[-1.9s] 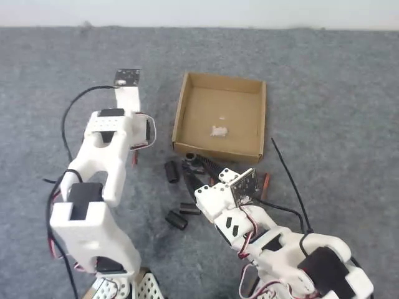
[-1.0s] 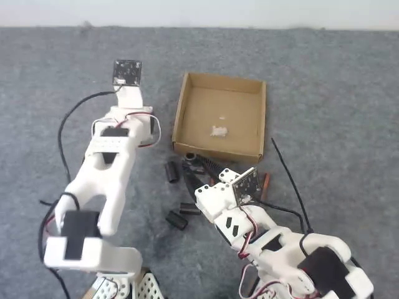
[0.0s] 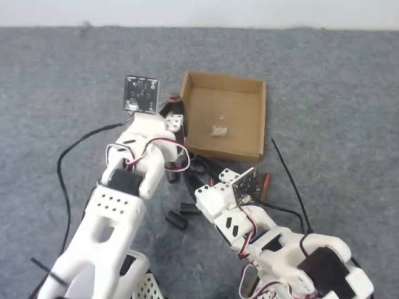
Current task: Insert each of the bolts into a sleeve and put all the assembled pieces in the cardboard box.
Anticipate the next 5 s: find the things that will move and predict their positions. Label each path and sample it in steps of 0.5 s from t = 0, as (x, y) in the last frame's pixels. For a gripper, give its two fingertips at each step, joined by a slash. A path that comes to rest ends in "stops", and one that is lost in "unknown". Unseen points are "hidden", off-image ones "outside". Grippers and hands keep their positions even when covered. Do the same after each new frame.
copper bolt: (176, 111) (181, 120) (179, 121) (176, 124) (175, 130) (175, 136) (178, 139) (178, 142) (180, 144) (180, 144) (184, 147)
black sleeve: (191, 159) (190, 162) hidden hidden (185, 170) (185, 170) (185, 170) (185, 170) (185, 170) (186, 170) (188, 166)
left gripper: (171, 102)/(179, 102) (176, 111)/(184, 112) (174, 112)/(182, 113) (170, 114)/(178, 115) (168, 120)/(176, 121) (168, 126)/(176, 127) (171, 129)/(179, 131) (172, 132)/(180, 134) (173, 134)/(181, 135) (173, 134)/(182, 135) (177, 135)/(189, 137)
right gripper: (185, 162)/(197, 156) (184, 165)/(197, 159) (179, 169)/(191, 163) (176, 171)/(188, 164) (179, 173)/(190, 166) (180, 173)/(191, 166) (180, 173)/(191, 166) (180, 173)/(191, 166) (180, 173)/(191, 166) (180, 173)/(191, 166) (182, 169)/(194, 162)

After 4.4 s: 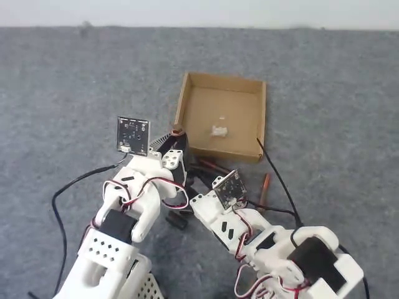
copper bolt: (180, 144) (184, 147) (188, 149) (192, 153) (192, 161) (193, 161) (197, 159) (202, 156) (211, 152) (221, 145) (232, 138)
black sleeve: (185, 170) (188, 166) (190, 162) (192, 159) (192, 159) (193, 159) (197, 158) (202, 154) (211, 150) (221, 143) (232, 136)
left gripper: (173, 134)/(181, 135) (176, 135)/(188, 137) (180, 137)/(195, 139) (183, 139)/(202, 142) (174, 140)/(198, 144) (140, 135)/(166, 135) (129, 160)/(153, 160) (123, 164)/(128, 164) (105, 166)/(110, 166) stops
right gripper: (180, 174)/(191, 167) (182, 169)/(194, 162) (184, 165)/(197, 158) (186, 161)/(199, 154) (186, 161)/(199, 154) (187, 161)/(200, 154) (191, 158)/(204, 152) (196, 155)/(209, 149) (204, 150)/(217, 145) (215, 143)/(228, 139) (225, 136)/(239, 133)

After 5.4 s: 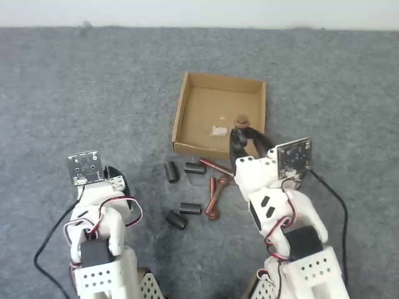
copper bolt: (241, 133) (244, 128) (248, 124) (250, 122) (251, 128) (254, 135) hidden (254, 136) stops
black sleeve: (241, 130) (244, 124) (248, 119) (251, 115) hidden hidden hidden (254, 130) stops
left gripper: (105, 166)/(110, 166) (105, 166)/(110, 166) (105, 166)/(110, 166) (105, 166)/(110, 166) (105, 166)/(110, 166) (105, 166)/(110, 166) (99, 169)/(104, 169) (88, 174)/(92, 173) (90, 173)/(94, 172) (93, 171)/(97, 171) (95, 171)/(99, 170)
right gripper: (234, 131)/(248, 128) (238, 125)/(251, 124) (242, 120)/(255, 119) (244, 118)/(257, 117) (243, 122)/(259, 121) (239, 126)/(258, 123) (221, 135)/(239, 129) (194, 154)/(210, 144) (172, 173)/(187, 162) (175, 179)/(191, 168) (173, 177)/(190, 168)

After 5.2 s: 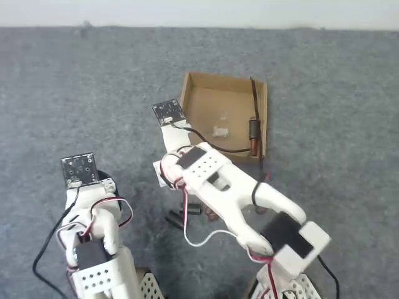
black sleeve: hidden hidden hidden (173, 176) (189, 179) (246, 160) (296, 175) (312, 194) hidden hidden hidden
left gripper: (95, 171)/(99, 170) (94, 169)/(99, 169) (94, 169)/(99, 169) (94, 169)/(99, 169) (94, 169)/(99, 169) (94, 169)/(99, 169) (94, 169)/(99, 169) (100, 168)/(104, 167) (113, 164)/(118, 164) (127, 159)/(133, 160) (167, 158)/(178, 163)
right gripper: (173, 176)/(190, 168) (164, 175)/(182, 168) (162, 176)/(179, 170) (166, 176)/(179, 172) (182, 179)/(195, 175) (240, 159)/(252, 157) (290, 172)/(303, 174) (310, 192)/(322, 197) (318, 199)/(330, 204) (327, 205)/(338, 211) (330, 207)/(341, 214)

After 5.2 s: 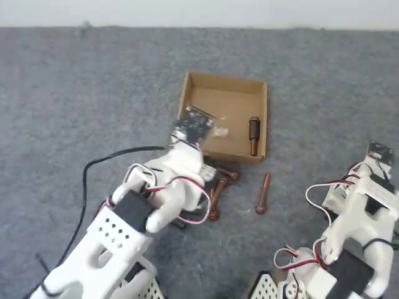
copper bolt: (263, 194) hidden hidden hidden hidden hidden hidden (235, 199) (235, 199) hidden hidden
left gripper: (190, 159)/(204, 166) (210, 168)/(226, 177) (231, 177)/(247, 189) (239, 182)/(253, 195) (239, 183)/(250, 198) (239, 185)/(246, 201) (227, 186)/(236, 202) (215, 187)/(226, 202) (222, 190)/(231, 206) (227, 196)/(232, 208) (227, 200)/(231, 210)

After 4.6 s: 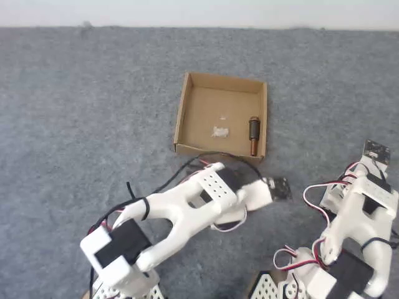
copper bolt: hidden hidden (234, 207) (239, 213) hidden hidden (233, 194) (232, 193) (232, 193) hidden hidden
left gripper: (228, 197)/(232, 209) (227, 201)/(231, 211) (226, 205)/(230, 213) (231, 214)/(236, 220) (233, 214)/(238, 220) (232, 208)/(236, 214) (227, 197)/(231, 204) (225, 190)/(229, 199) (225, 190)/(229, 198) (221, 188)/(225, 195) (196, 181)/(198, 188)

